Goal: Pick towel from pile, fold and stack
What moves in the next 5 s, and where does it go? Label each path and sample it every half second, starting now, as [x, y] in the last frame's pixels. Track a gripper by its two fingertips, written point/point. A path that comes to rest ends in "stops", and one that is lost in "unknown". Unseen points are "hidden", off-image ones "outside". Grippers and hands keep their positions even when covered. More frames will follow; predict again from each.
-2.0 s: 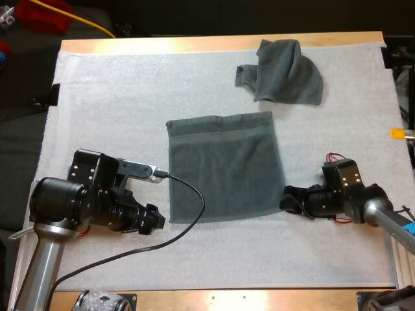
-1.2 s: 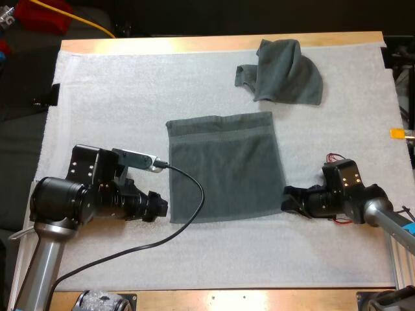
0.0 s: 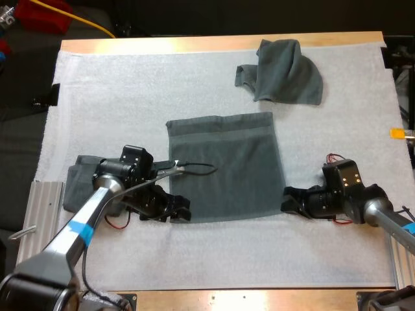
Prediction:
dark gray towel: [225, 169] [225, 169] [225, 169] [225, 168] [226, 168] [228, 176] [230, 185] [230, 200] [228, 198] [229, 188] [230, 177]
robot's left gripper: [174, 211]/[196, 206] [178, 211]/[199, 205] [178, 210]/[200, 203] [184, 210]/[203, 203] [189, 206]/[192, 205] [192, 219]/[192, 219] [197, 226]/[197, 226] [189, 234]/[190, 234] [188, 229]/[189, 229] [196, 182]/[196, 181] [191, 160]/[192, 160]
robot's right gripper: [286, 206]/[287, 206] [286, 206]/[287, 206] [286, 207]/[286, 207] [286, 207]/[286, 207] [286, 207]/[287, 207] [289, 203]/[289, 203] [291, 217]/[291, 217] [284, 241]/[285, 241] [272, 226]/[273, 226] [270, 182]/[270, 182] [278, 168]/[278, 168]

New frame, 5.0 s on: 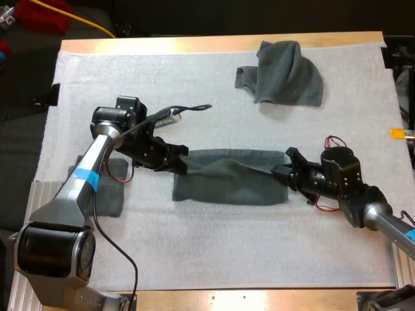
robot's left gripper: [191, 160]/[192, 160] [190, 157]/[190, 156] [185, 156]/[196, 152] [179, 150]/[201, 144] [171, 146]/[194, 143] [160, 152]/[185, 152] [149, 164]/[175, 167] [151, 164]/[176, 166] [161, 164]/[182, 168] stops
robot's right gripper: [278, 168]/[278, 168] [285, 162]/[286, 162] [281, 148]/[287, 153] [274, 142]/[290, 146] [281, 159]/[300, 160] [292, 182]/[313, 179] [298, 193]/[320, 189] [305, 181]/[330, 176] [301, 183]/[326, 179] [302, 166]/[325, 164] [288, 169]/[306, 168]

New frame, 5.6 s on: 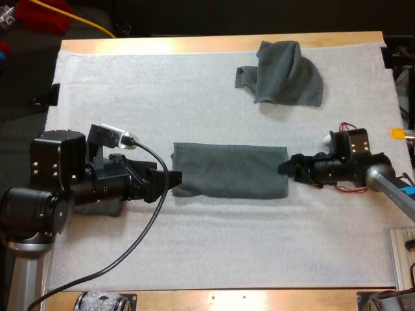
dark gray towel: [230, 171] [230, 171] [230, 171] [231, 171] [234, 168] [262, 167] [281, 168] [274, 170] [265, 171] [263, 171] [260, 171]
robot's right gripper: [282, 171]/[299, 172] [276, 173]/[292, 174] [264, 176]/[280, 178] [265, 178]/[276, 179] [278, 171]/[278, 171] [308, 167]/[308, 167] [329, 161]/[330, 160] [309, 166]/[310, 165] [274, 171]/[275, 171] [263, 171]/[263, 170] [256, 169]/[257, 169]

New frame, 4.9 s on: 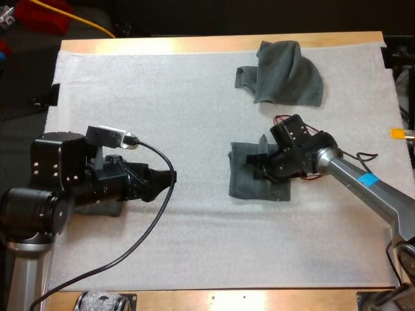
robot's left gripper: [153, 165]/[178, 167] [153, 165]/[178, 167] [153, 165]/[178, 167] [153, 165]/[178, 167] [153, 165]/[178, 167] [154, 167]/[178, 170] [161, 170]/[184, 173] [172, 163]/[193, 162] [202, 160]/[223, 156] [210, 164]/[230, 156] [213, 174]/[231, 163]
robot's right gripper: [258, 171]/[259, 171] [244, 172]/[258, 171] [223, 179]/[239, 176] [213, 172]/[229, 167] [235, 171]/[254, 163] [258, 164]/[279, 155] [265, 159]/[288, 149] [261, 161]/[292, 147] [261, 162]/[292, 148] [264, 166]/[294, 153] [264, 166]/[294, 153]

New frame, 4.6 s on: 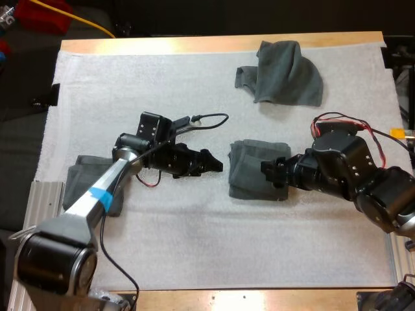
dark gray towel: [259, 170] [259, 170] [259, 170] [260, 171] [262, 172] [246, 169] [225, 166] [181, 161] [135, 166] [111, 172] [103, 177]
robot's left gripper: [211, 167]/[230, 158] [213, 176]/[231, 165] [231, 180]/[250, 168] [247, 175]/[267, 162] [254, 180]/[274, 168] [266, 177]/[267, 176] [238, 168]/[239, 168] [185, 157]/[187, 157] [136, 162]/[138, 162] [107, 165]/[109, 165] [94, 174]/[96, 173]

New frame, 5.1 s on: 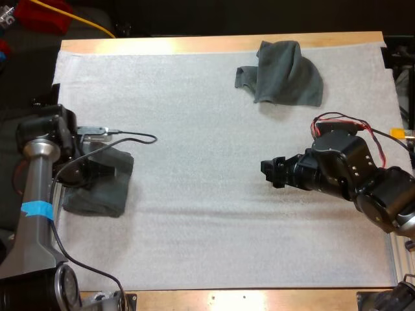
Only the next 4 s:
dark gray towel: [102, 178] [97, 180] [95, 183] stops
robot's left gripper: [89, 172]/[90, 172] [80, 173]/[85, 172] [63, 173]/[91, 168] [87, 150]/[114, 142] [98, 165]/[123, 157] [83, 168]/[112, 160] [84, 191]/[113, 184] [88, 198]/[117, 190] [91, 165]/[119, 156]

